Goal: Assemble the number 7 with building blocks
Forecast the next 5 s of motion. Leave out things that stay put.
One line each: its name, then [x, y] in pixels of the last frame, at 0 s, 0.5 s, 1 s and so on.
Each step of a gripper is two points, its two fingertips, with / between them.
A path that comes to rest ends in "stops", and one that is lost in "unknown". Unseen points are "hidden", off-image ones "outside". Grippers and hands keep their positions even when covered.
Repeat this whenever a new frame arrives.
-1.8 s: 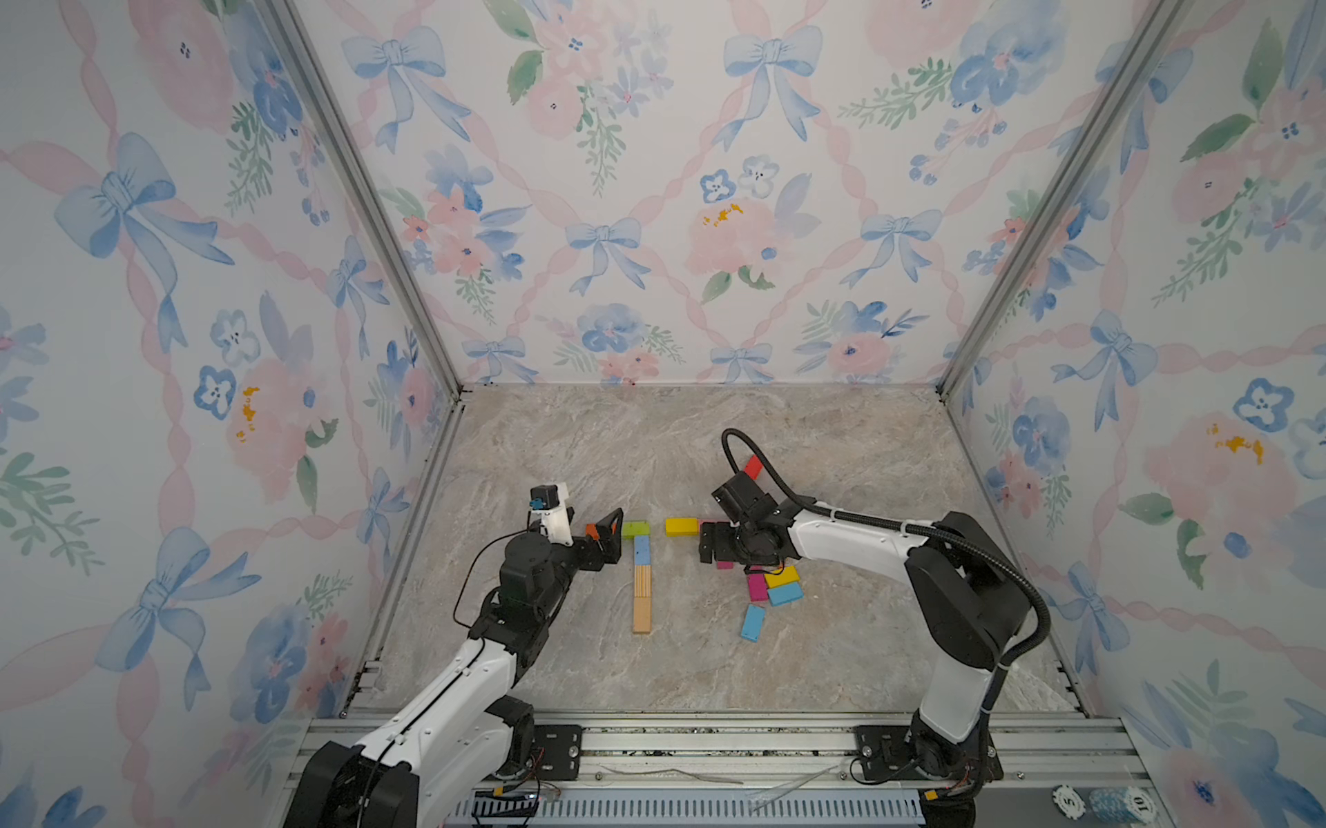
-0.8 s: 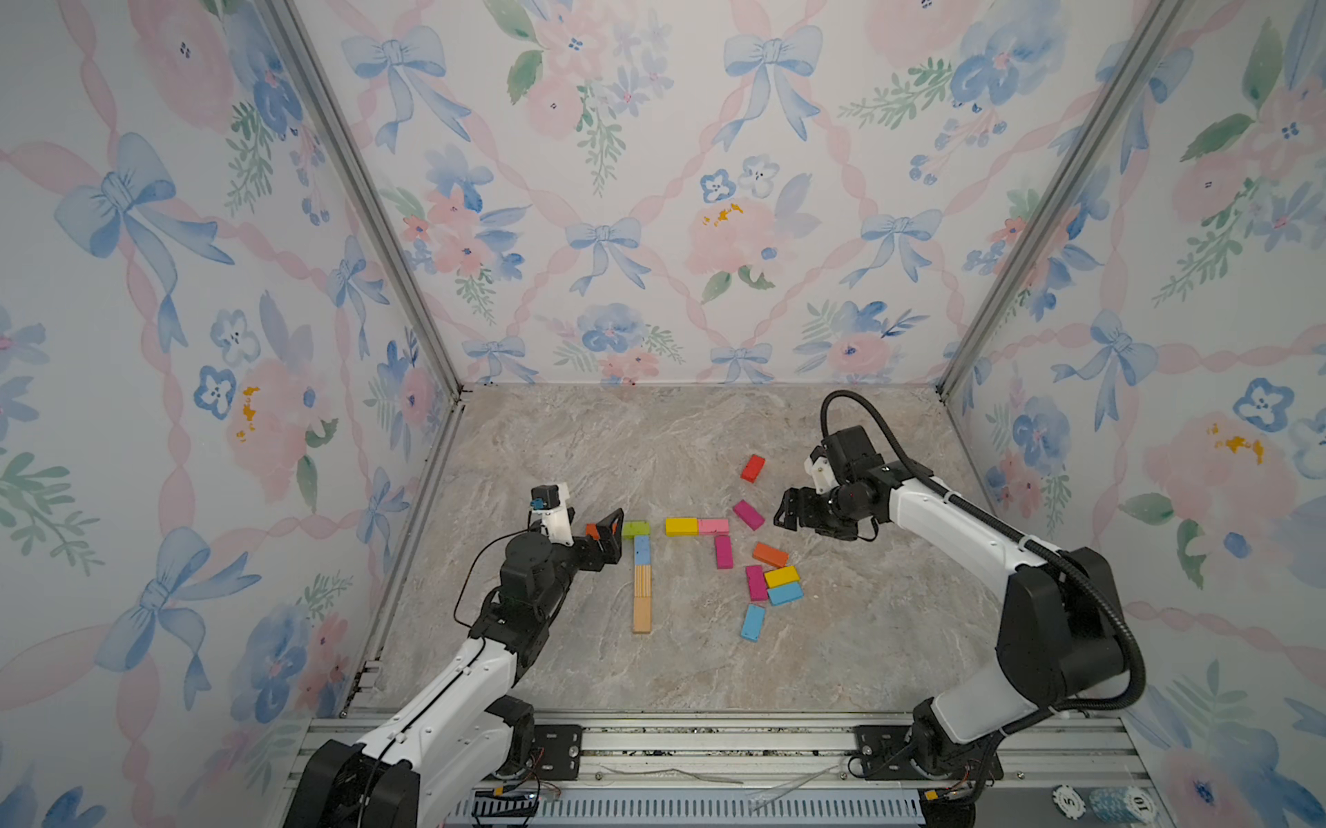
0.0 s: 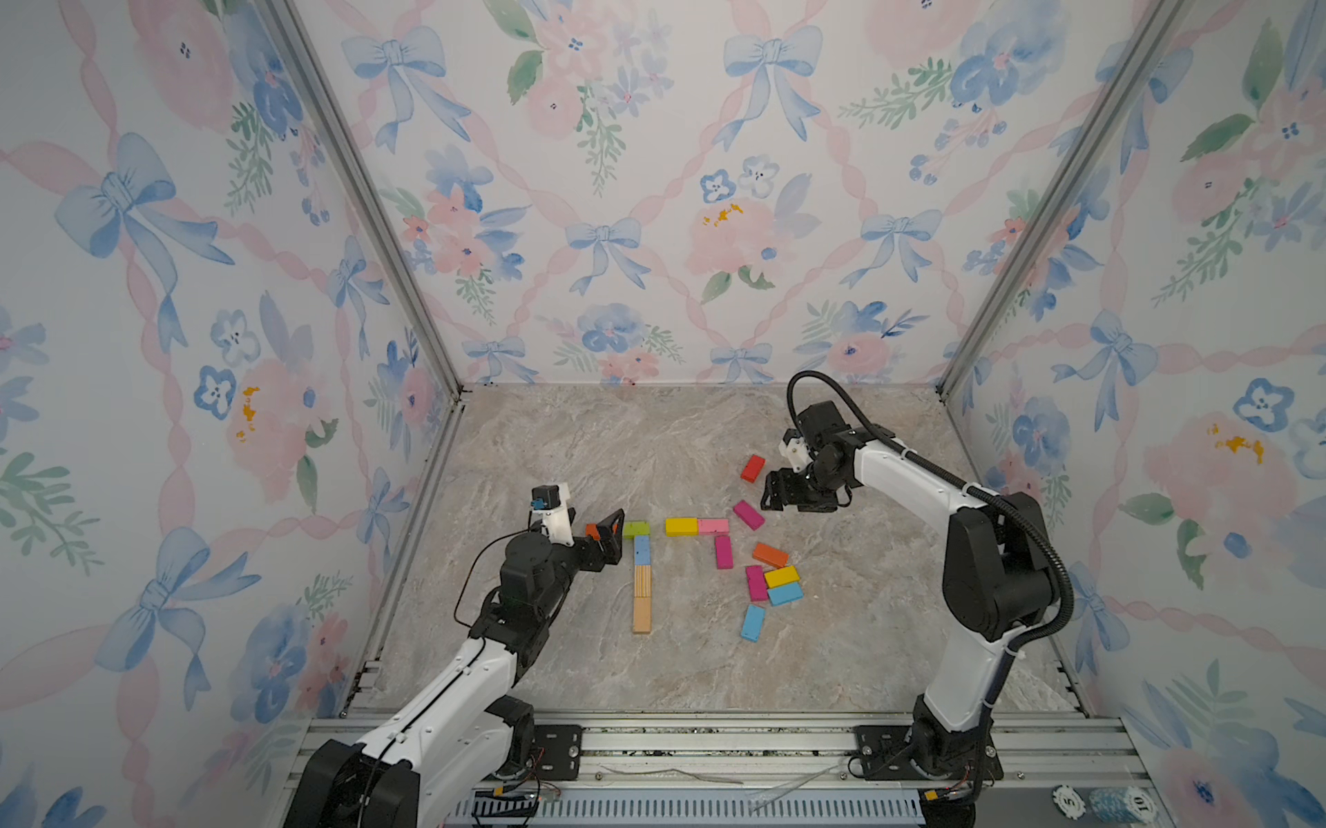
magenta block: [748, 513] [748, 513] [748, 513] [748, 513] [748, 513] [748, 513] [753, 511] [780, 511] [814, 556] [791, 561] [761, 563]
robot's left gripper: [574, 510]/[622, 513] [575, 511]/[622, 513] [575, 511]/[623, 513] [575, 511]/[623, 513] [575, 511]/[623, 513] [575, 511]/[623, 513] [575, 511]/[623, 513] [581, 508]/[628, 513] [595, 511]/[643, 519] stops
robot's right gripper: [761, 506]/[797, 508] [743, 507]/[777, 506] [731, 510]/[764, 506] [732, 518]/[763, 511] [737, 524]/[764, 515] [741, 520]/[762, 513] [743, 517]/[755, 513] [775, 518]/[789, 517] [810, 559]/[824, 559] [790, 567]/[803, 568] [750, 572]/[763, 573]

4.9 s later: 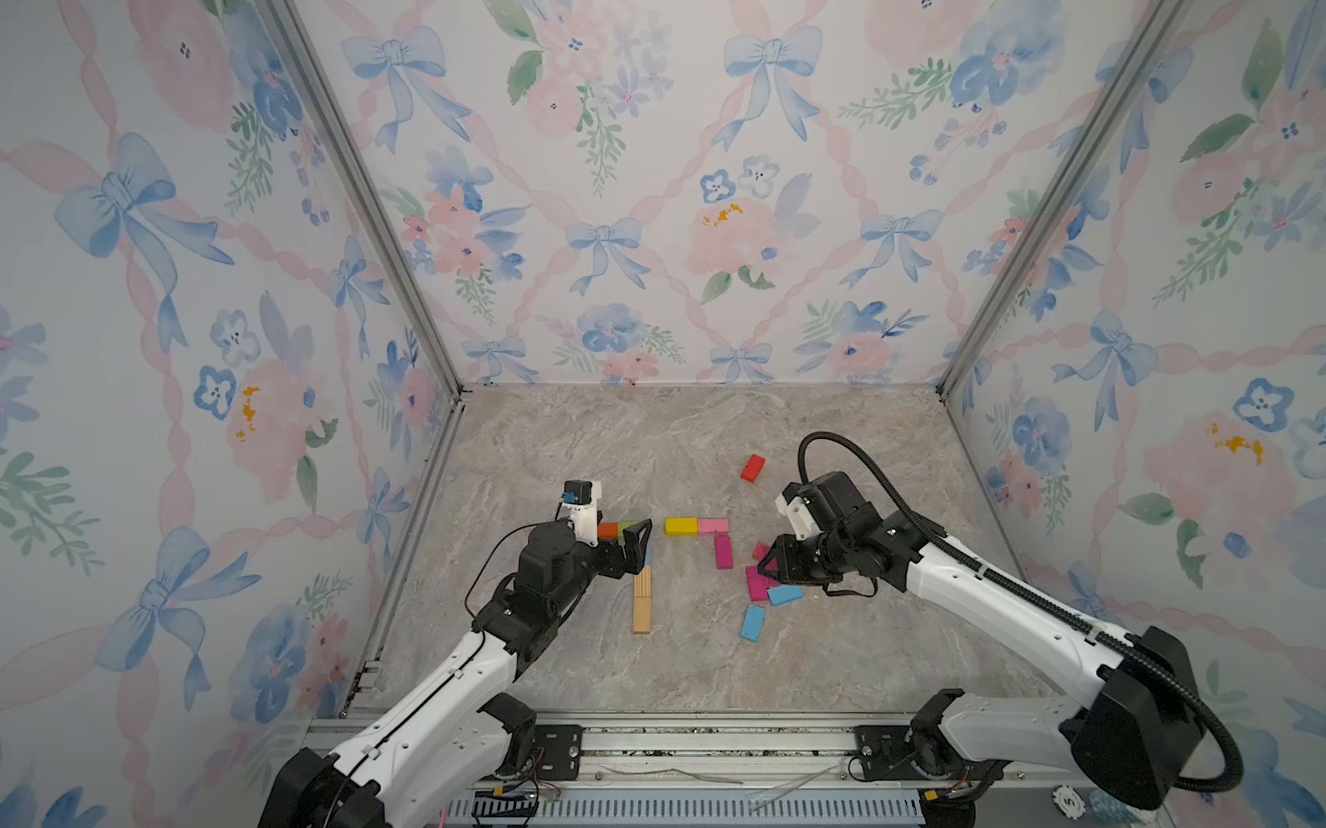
magenta block: [767, 559] [737, 581] [726, 590] stops
robot's left gripper: [602, 514]/[650, 523] [604, 520]/[651, 521] [596, 527]/[642, 528] [597, 528]/[642, 528] [598, 528]/[643, 528] [597, 527]/[642, 526] [596, 527]/[641, 527] [596, 524]/[641, 525] [594, 520]/[639, 522] [585, 524]/[632, 525] [582, 533]/[628, 532]
robot's right gripper: [760, 569]/[773, 570] [716, 591]/[731, 591] [716, 591]/[731, 591] [718, 593]/[733, 593] [724, 590]/[739, 589] [721, 587]/[736, 587] [702, 583]/[739, 583] [701, 570]/[751, 572] [715, 564]/[757, 578] [712, 579]/[746, 602] [703, 585]/[737, 611]

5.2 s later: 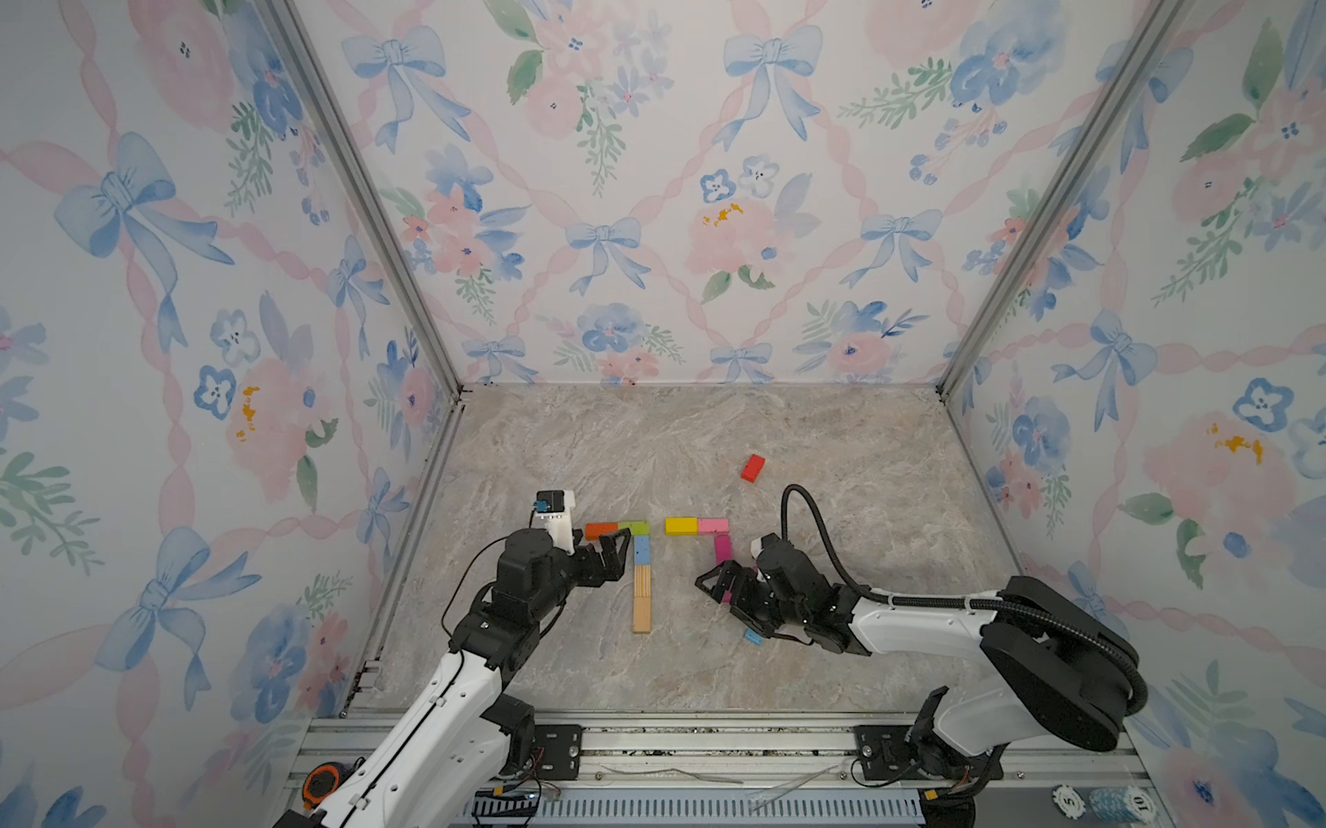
robot's right gripper: [697, 584]/[730, 610] [692, 579]/[723, 604] [692, 578]/[725, 603] [693, 579]/[726, 603] [692, 578]/[725, 602] [691, 577]/[725, 601] [715, 516]/[756, 537] [762, 459]/[804, 476] [733, 459]/[768, 469] [738, 470]/[765, 478] [756, 473]/[769, 476]

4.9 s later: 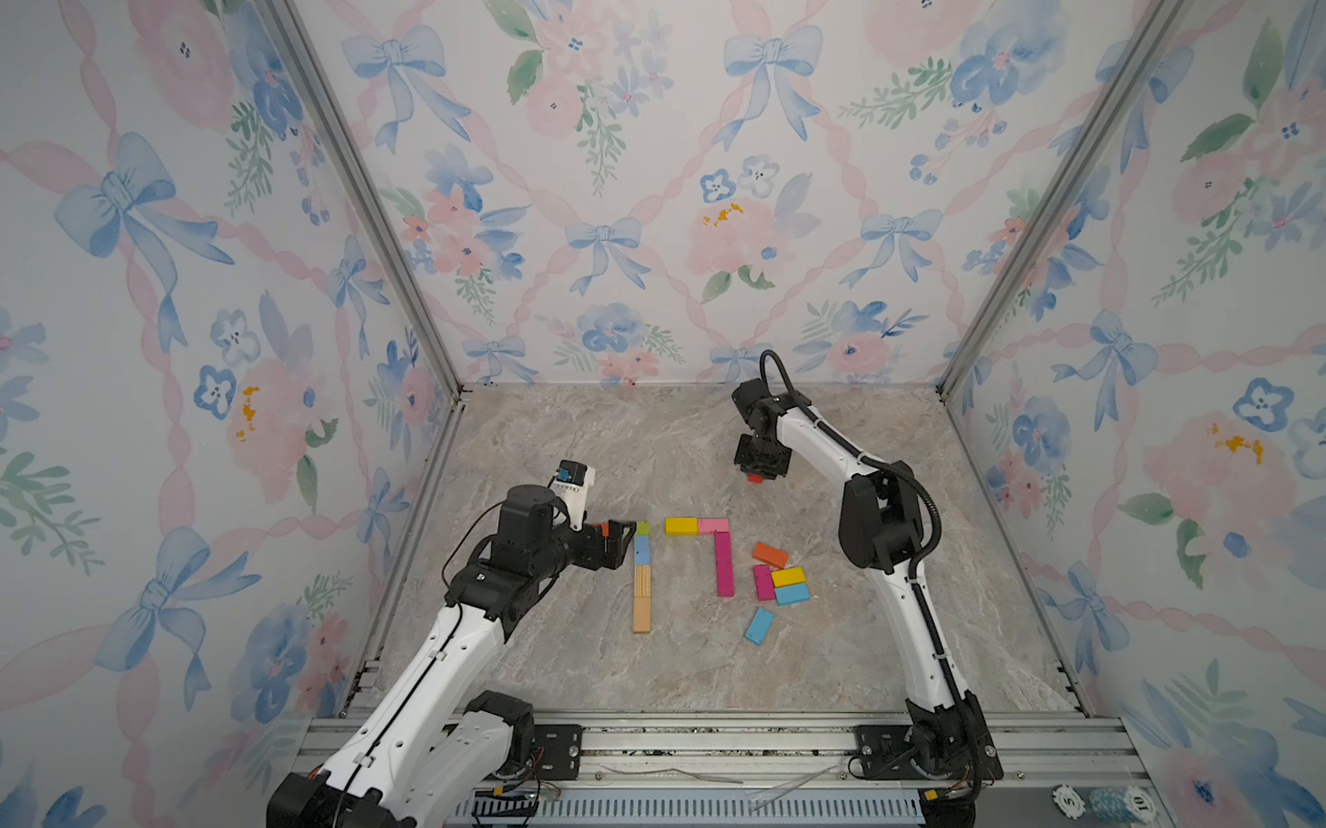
red block: [756, 470] [798, 460] [831, 445] [806, 517] hidden hidden hidden hidden hidden hidden [731, 629]
robot's left gripper: [586, 515]/[634, 526] [585, 519]/[633, 529] [592, 527]/[638, 532] [602, 527]/[645, 538] [605, 529]/[647, 542] [619, 537]/[660, 555] [626, 540]/[666, 569] stops
robot's right gripper: [751, 472]/[764, 475] [790, 460]/[804, 463] [823, 457]/[840, 460] [799, 528]/[815, 530] [788, 551]/[804, 554] [767, 573]/[783, 576] [746, 600]/[762, 602] [737, 614]/[753, 616] [732, 621]/[748, 623] [725, 637]/[740, 638] [721, 633]/[736, 634]

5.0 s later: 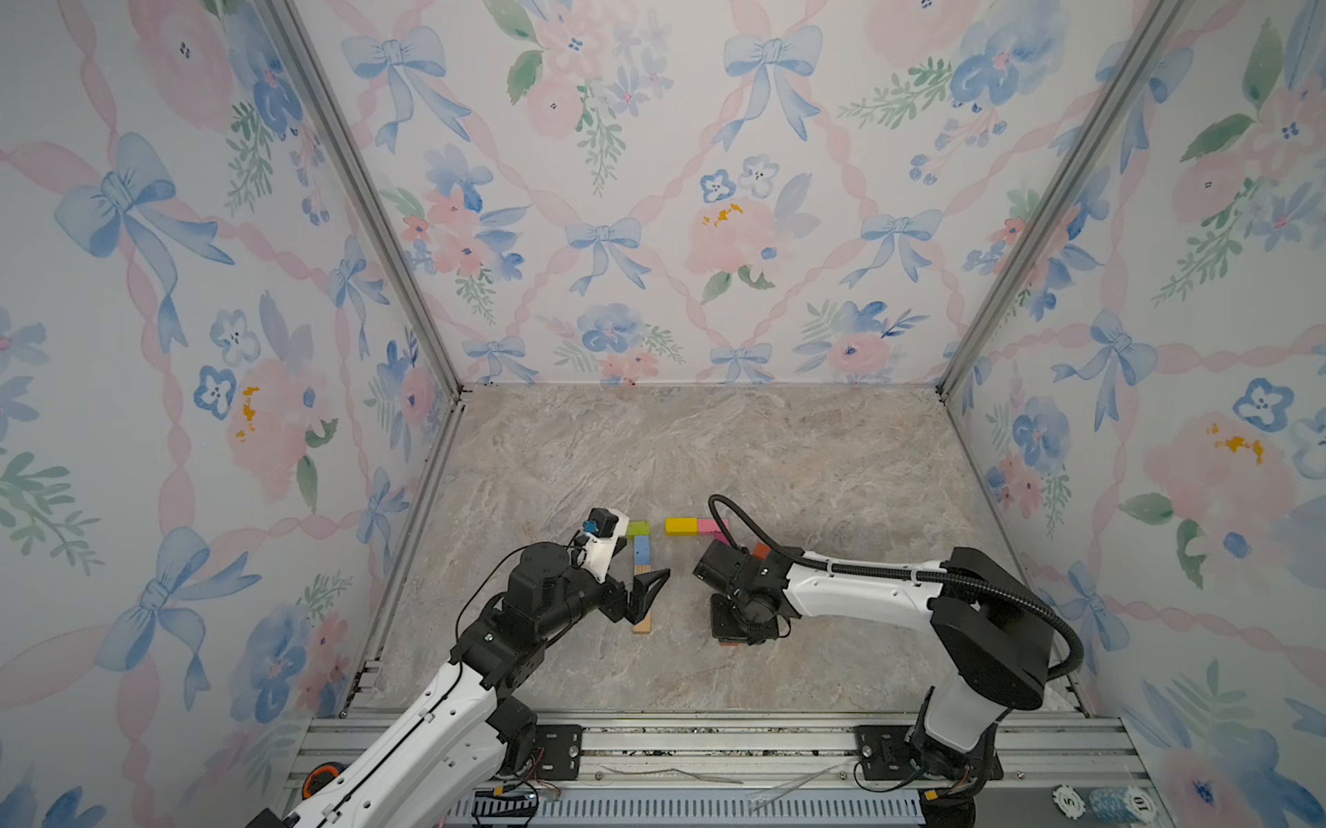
robot's right gripper: [721, 633]/[736, 634] [719, 626]/[734, 627] [719, 626]/[734, 626] [720, 623]/[735, 624] [713, 621]/[739, 622] [706, 617]/[744, 620] [698, 610]/[744, 612] [695, 622]/[740, 630] [681, 631]/[725, 641] stops

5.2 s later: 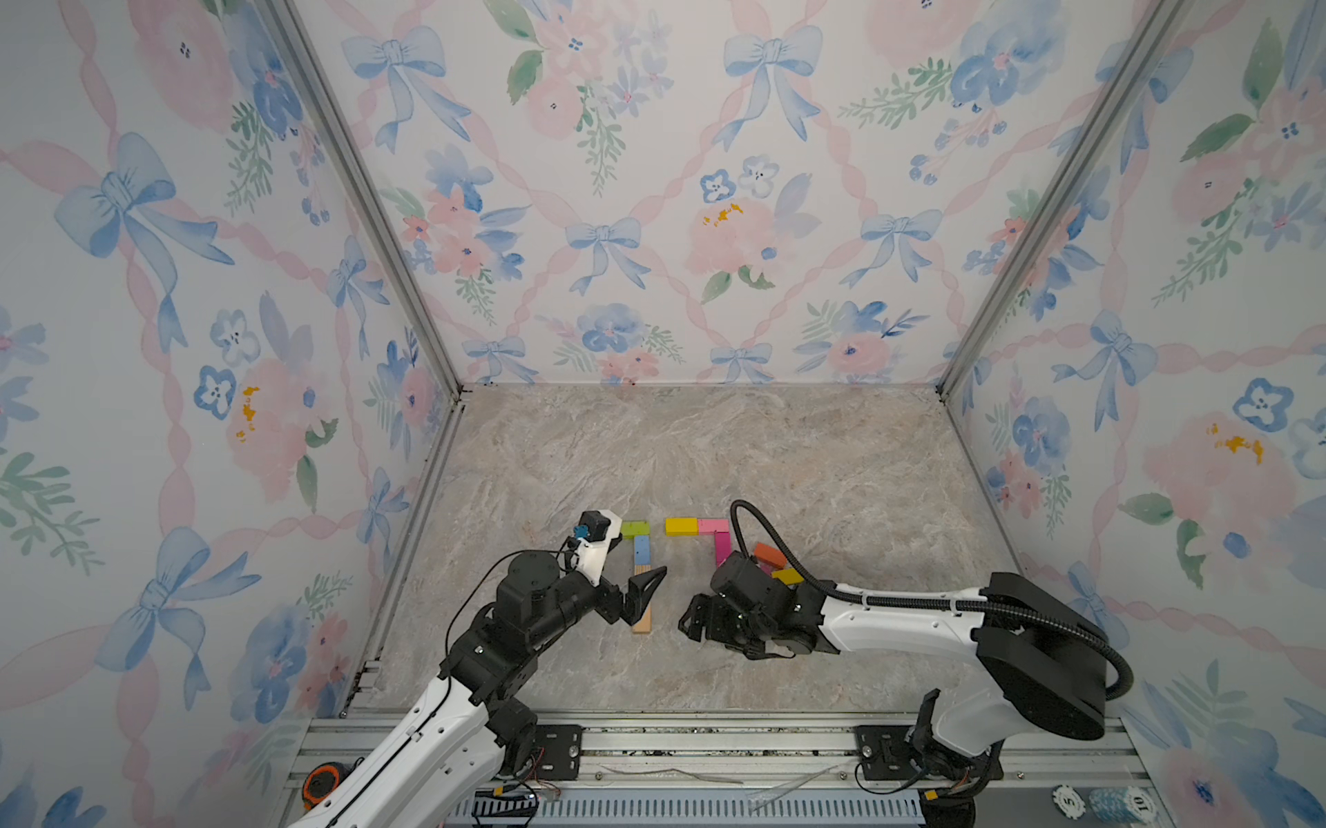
orange block: [771, 555] hidden [771, 555] [771, 555] [771, 555] [776, 552] [776, 545] [775, 533] [772, 522] stops
robot's right gripper: [681, 625]/[724, 637] [683, 622]/[727, 631] [769, 522]/[816, 537] [752, 558]/[794, 553] [755, 564]/[793, 553] [763, 559]/[793, 551] [769, 552]/[790, 548] [770, 539]/[782, 535] [763, 524]/[768, 512] [766, 535]/[765, 523] [759, 530]/[758, 517]

